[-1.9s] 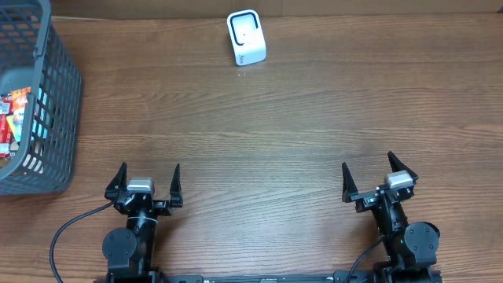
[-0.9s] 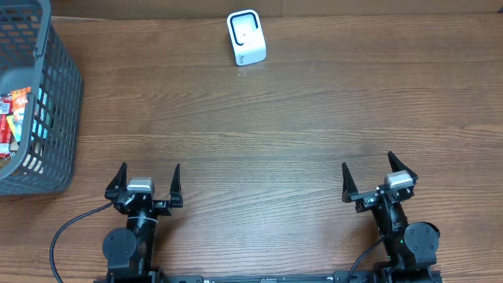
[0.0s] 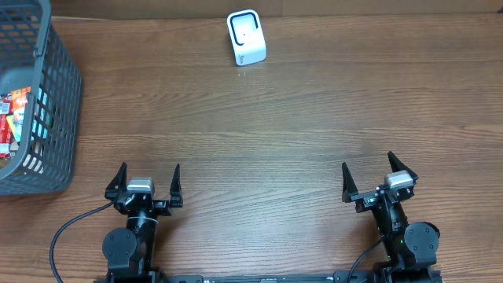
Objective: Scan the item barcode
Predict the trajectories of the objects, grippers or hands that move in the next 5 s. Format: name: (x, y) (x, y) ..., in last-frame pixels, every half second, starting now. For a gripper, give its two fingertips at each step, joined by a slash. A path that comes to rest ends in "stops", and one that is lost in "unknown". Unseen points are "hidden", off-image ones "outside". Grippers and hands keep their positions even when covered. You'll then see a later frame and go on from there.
robot's left gripper: (133, 162)/(176, 167) (111, 153)/(163, 155) (7, 211)/(98, 199) outside/(18, 125) (40, 48)/(112, 53) (20, 44)/(83, 45) outside outside/(25, 90) (21, 116)/(55, 107) (35, 126)/(66, 117) (43, 125)/(60, 120)

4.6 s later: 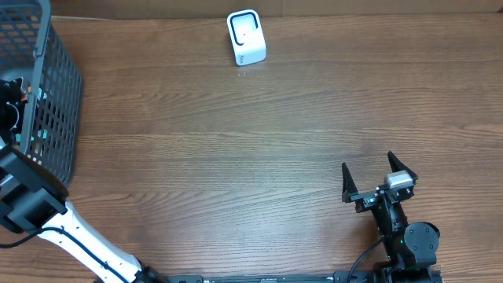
teal wipes packet: (28, 116) hidden hidden hidden (94, 46) (155, 73) (242, 119) (288, 148) (302, 154) stops
small orange tissue pack: (21, 101) hidden hidden hidden (80, 38) (145, 61) (240, 103) hidden hidden hidden hidden
robot's left gripper: (37, 126)/(65, 118) (42, 125)/(59, 119) (22, 115)/(40, 108) outside (52, 59)/(80, 55) (160, 87)/(184, 90) (237, 128)/(256, 133) (275, 158)/(293, 164) (294, 159)/(312, 165) (292, 160)/(316, 169) (292, 146)/(329, 159)

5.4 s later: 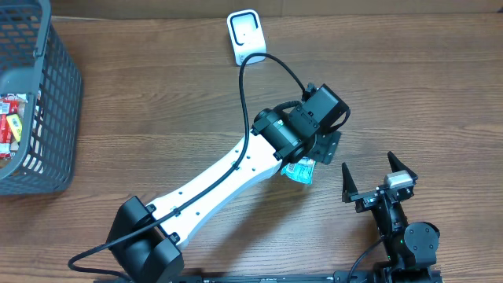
teal wipes packet: (303, 154) (303, 154) (303, 154) (303, 154) (303, 154) (303, 154) (303, 154) (304, 154) (306, 154) (313, 154) (329, 160)
small orange tissue pack: hidden hidden hidden hidden (258, 153) (257, 165) (256, 170) stops
robot's left gripper: (296, 131)/(329, 145) (295, 142)/(316, 152) (298, 147)/(308, 152) (272, 146)/(281, 149) (254, 153)/(265, 156) (254, 158)/(276, 162) (274, 143)/(296, 150) (282, 150)/(302, 156) (297, 157)/(301, 158) (306, 147)/(306, 147) (290, 128)/(290, 128)

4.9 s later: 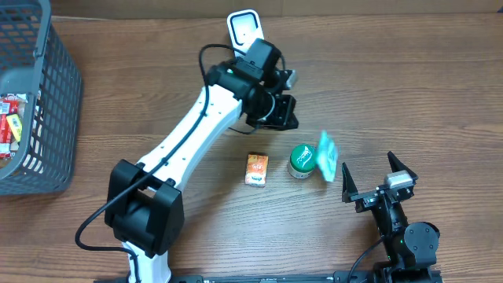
teal wipes packet: (327, 156) (331, 165) stops
small orange tissue pack: (256, 170) (256, 170) (256, 170) (261, 170) (270, 170) (274, 171) stops
robot's left gripper: (296, 126)/(296, 126) (265, 136)/(268, 137) (241, 137)/(244, 138) (240, 173)/(243, 173) (259, 174)/(261, 174) (235, 128)/(236, 128) (37, 43)/(82, 31) outside outside/(12, 100) outside/(18, 110) outside/(36, 125)

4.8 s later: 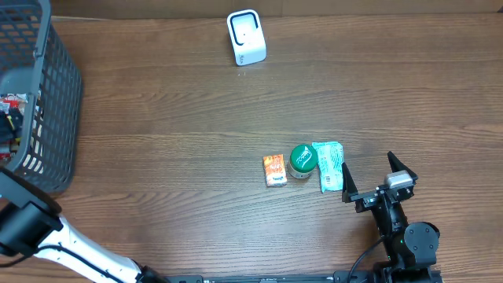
cream and brown snack pouch: (13, 135) (14, 135) (17, 135) (19, 132) (16, 124) hidden (60, 75) (115, 104) (176, 138) (192, 150) (188, 158)
red stick packet: (5, 128) (7, 130) (7, 130) (5, 128) (2, 122) hidden (31, 59) (98, 90) (169, 129) (186, 142) (183, 151)
yellow highlighter with dark cap: (17, 134) hidden hidden (13, 151) (11, 147) hidden (57, 112) (108, 129) (168, 154) (188, 166) (192, 183)
robot's left gripper: outside/(28, 123) (5, 134)/(42, 126) (17, 135)/(36, 130) (24, 133)/(29, 132) (21, 130)/(26, 129) outside outside (124, 103)/(130, 102) (179, 141)/(184, 141) (192, 152)/(197, 152) (176, 154)/(201, 155)

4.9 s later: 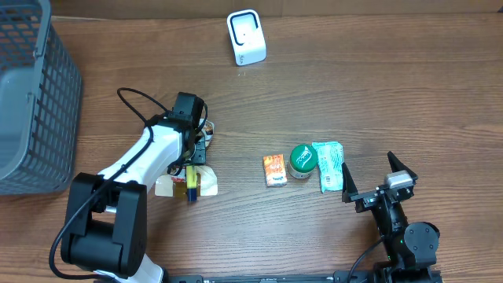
yellow highlighter with dark cap: (191, 179) (195, 200) (199, 219) stops
robot's left gripper: (178, 157)/(199, 158) (163, 118)/(200, 118) (103, 119)/(144, 112) (95, 121)/(136, 113) stops
robot's right gripper: (343, 168)/(386, 157) (343, 168)/(386, 157) (343, 168)/(386, 157) (343, 168)/(386, 157) (342, 168)/(384, 158) (370, 165)/(421, 154) (352, 137)/(398, 126) (337, 149)/(351, 150) (330, 156)/(350, 158) (332, 148)/(355, 150) (340, 148)/(360, 149)

